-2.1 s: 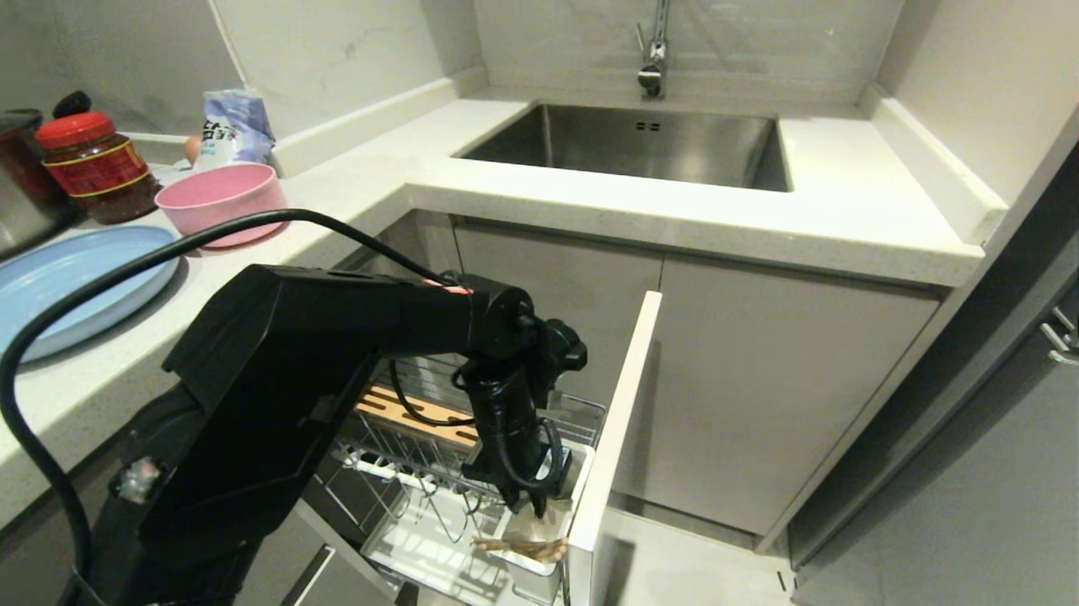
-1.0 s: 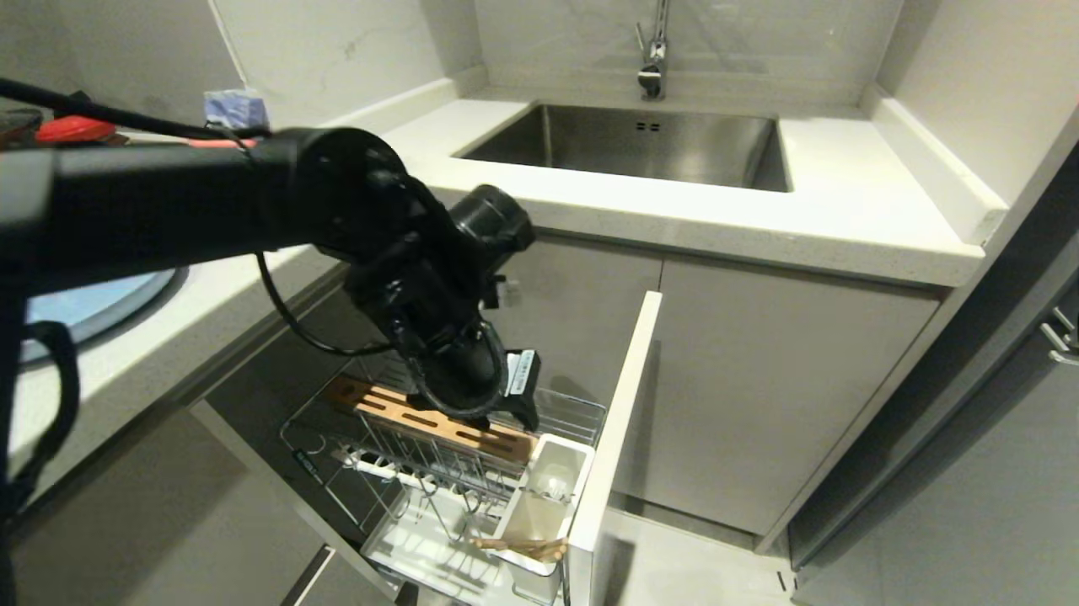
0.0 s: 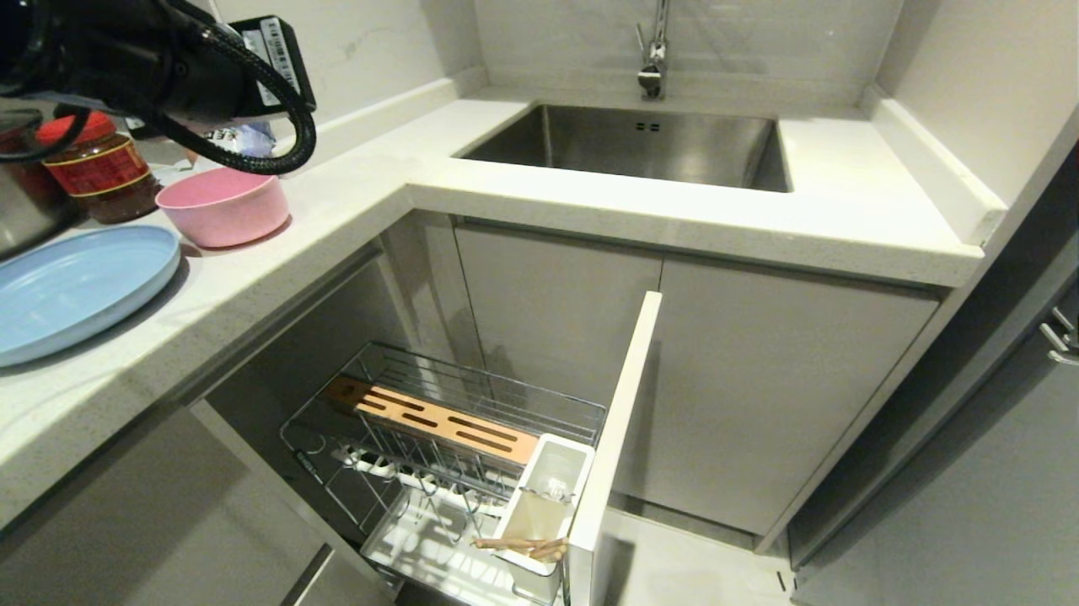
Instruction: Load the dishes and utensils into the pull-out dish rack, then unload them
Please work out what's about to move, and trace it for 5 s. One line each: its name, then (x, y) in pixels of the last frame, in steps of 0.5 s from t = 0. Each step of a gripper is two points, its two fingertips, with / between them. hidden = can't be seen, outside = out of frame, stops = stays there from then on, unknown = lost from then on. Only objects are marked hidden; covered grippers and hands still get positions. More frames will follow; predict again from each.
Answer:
pink bowl: (222, 205) (222, 205) (222, 205) (222, 205) (222, 205) (229, 192) (236, 178) (254, 172) (428, 271) (486, 310) (511, 355)
black robot gripper: (206, 121)/(290, 109) (190, 114)/(278, 94) (209, 153)/(295, 141) (242, 184)/(319, 180) (253, 199)/(329, 197) (271, 176)/(325, 175) (290, 154)/(321, 152) (316, 139)/(326, 138) (459, 236)/(469, 232) (492, 275)/(501, 274) (513, 323)/(521, 323)

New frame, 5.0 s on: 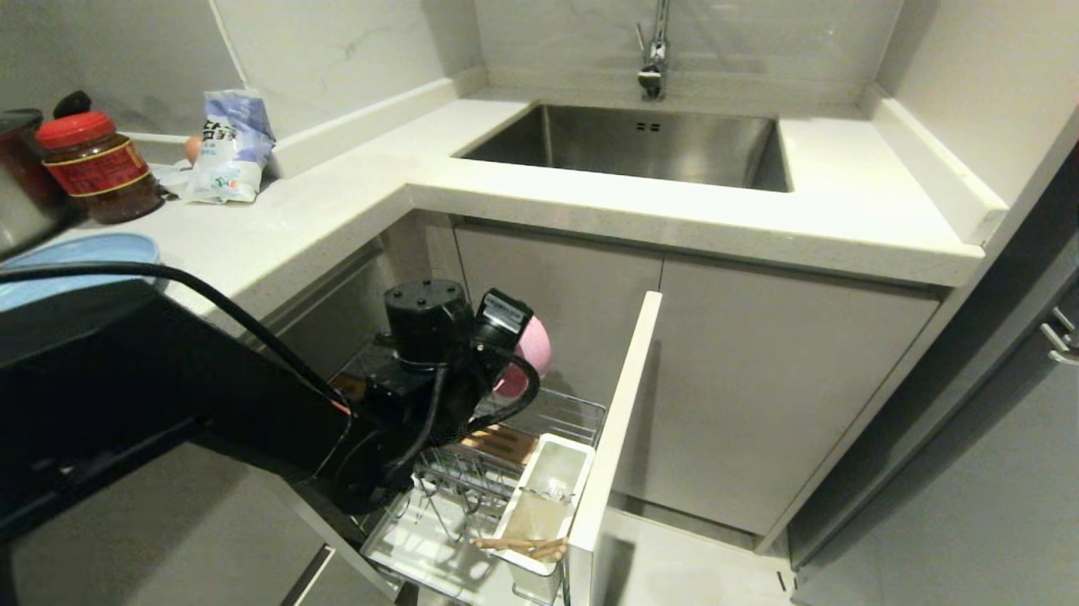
pink bowl: (511, 355) (509, 380) (510, 377) (512, 378) (513, 384) (514, 392) stops
black robot gripper: (513, 323)/(521, 323) (514, 348)/(523, 348) (515, 348)/(523, 348) (517, 349)/(525, 349) (518, 354)/(527, 354) (521, 359)/(529, 359) (504, 374)/(536, 338) (499, 373)/(534, 341) (474, 363)/(518, 336) (368, 311)/(439, 291) (192, 180)/(276, 164)

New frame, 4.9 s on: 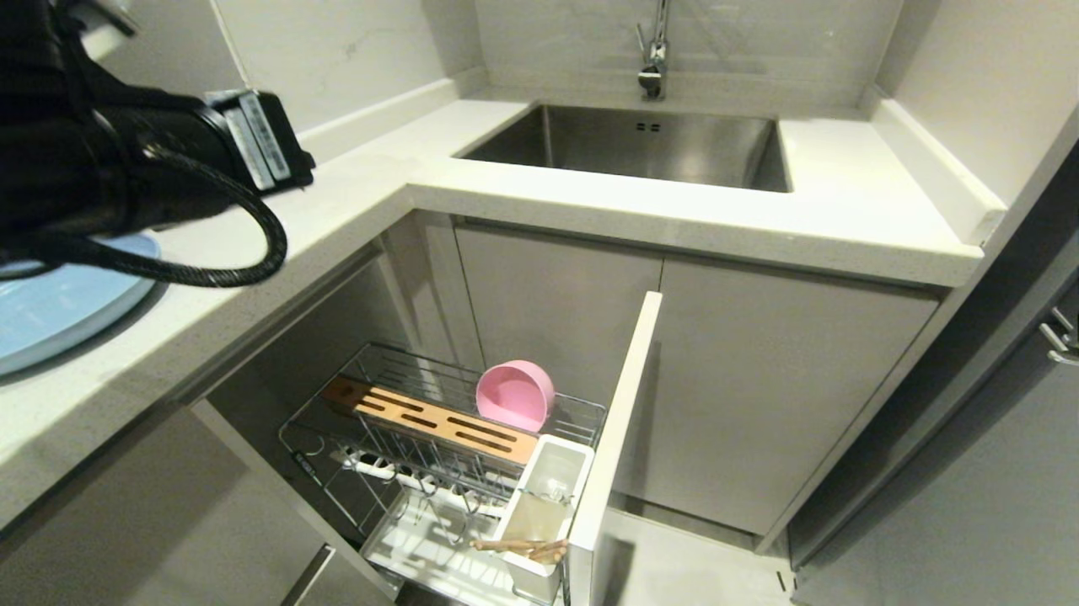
blue plate: (51, 305) (51, 305) (51, 305) (51, 305) (51, 305) (51, 305) (45, 304) (33, 300) (81, 245) (180, 129) (340, 261)
black robot gripper: (228, 180)/(314, 163) (94, 182)/(172, 166) (89, 218)/(164, 191) (104, 244)/(173, 212) (125, 260)/(197, 233) (134, 266)/(201, 245) (147, 259)/(160, 255) (134, 241)/(146, 238) (123, 134)/(136, 130) (121, 8)/(136, 8) (309, 141)/(322, 135)

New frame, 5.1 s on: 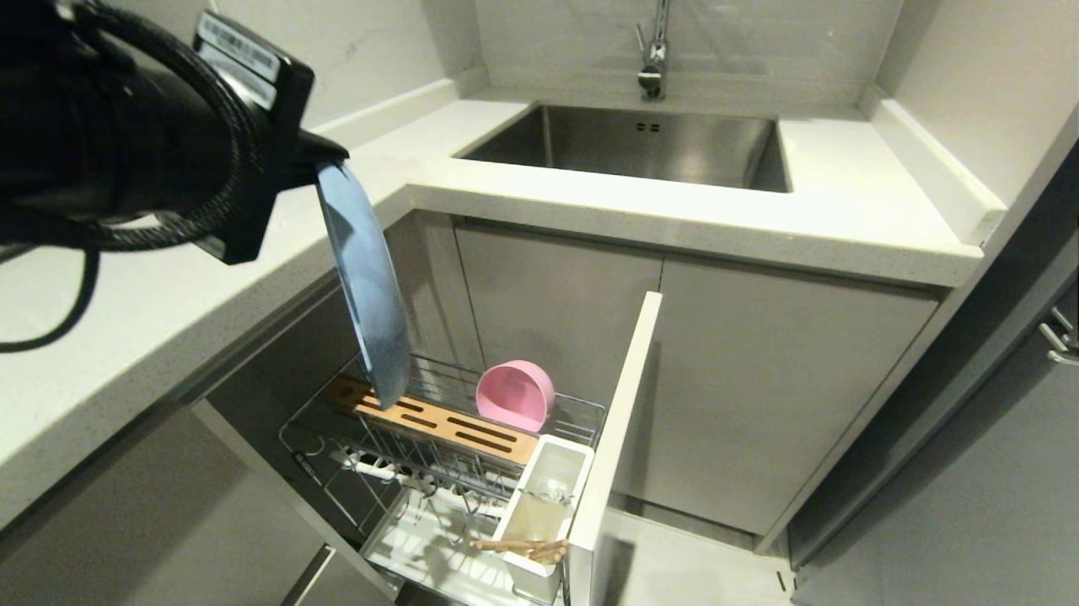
blue plate: (362, 281) (386, 329) (409, 377) (429, 417) (428, 426) (427, 437) stops
black robot gripper: (335, 162)/(349, 155) (367, 235)/(380, 231) (399, 308)/(410, 306) (426, 369)/(436, 369) (427, 380)/(437, 380) (427, 394)/(437, 394) (428, 401)/(439, 401) (428, 402)/(440, 401) (414, 412)/(456, 393) (370, 411)/(434, 389) (306, 384)/(391, 365)

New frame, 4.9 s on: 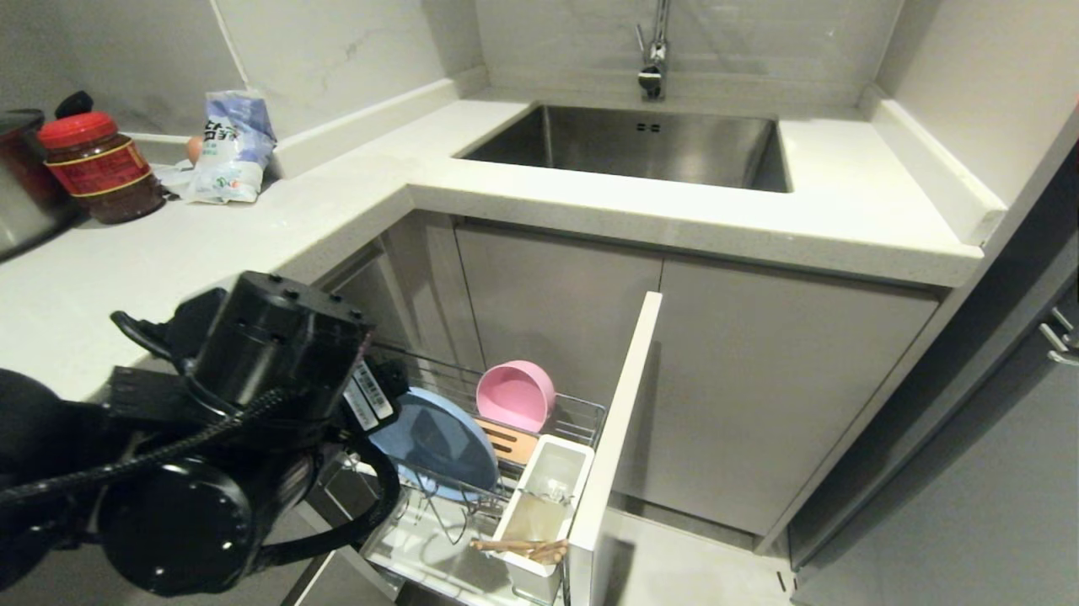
black robot gripper: (322, 389)/(406, 370) (205, 352)/(290, 334) outside outside outside outside outside outside outside (292, 308)/(369, 288) (389, 383)/(447, 352)

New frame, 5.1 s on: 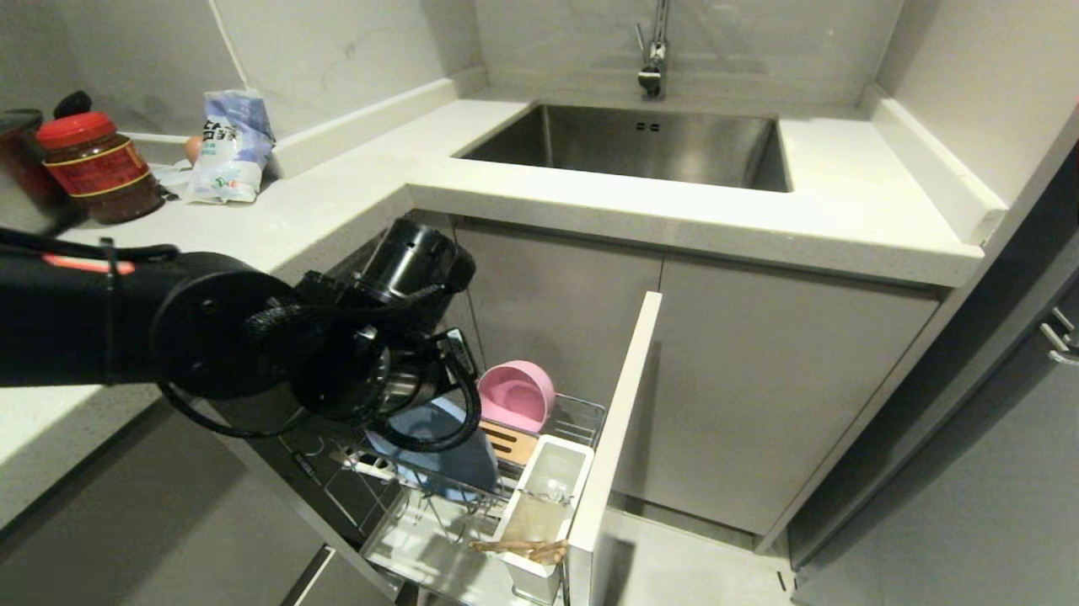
blue plate: (430, 444) (430, 443) (430, 442) (412, 404) (358, 293) (161, 118) hidden hidden hidden hidden (25, 303)
black robot gripper: (416, 404)/(469, 370) (429, 403)/(464, 381) (442, 403)/(459, 391) (443, 373)/(454, 366) (389, 270)/(401, 263) (142, 80)/(149, 77) outside outside outside (31, 323)/(43, 331) (57, 315)/(67, 325)

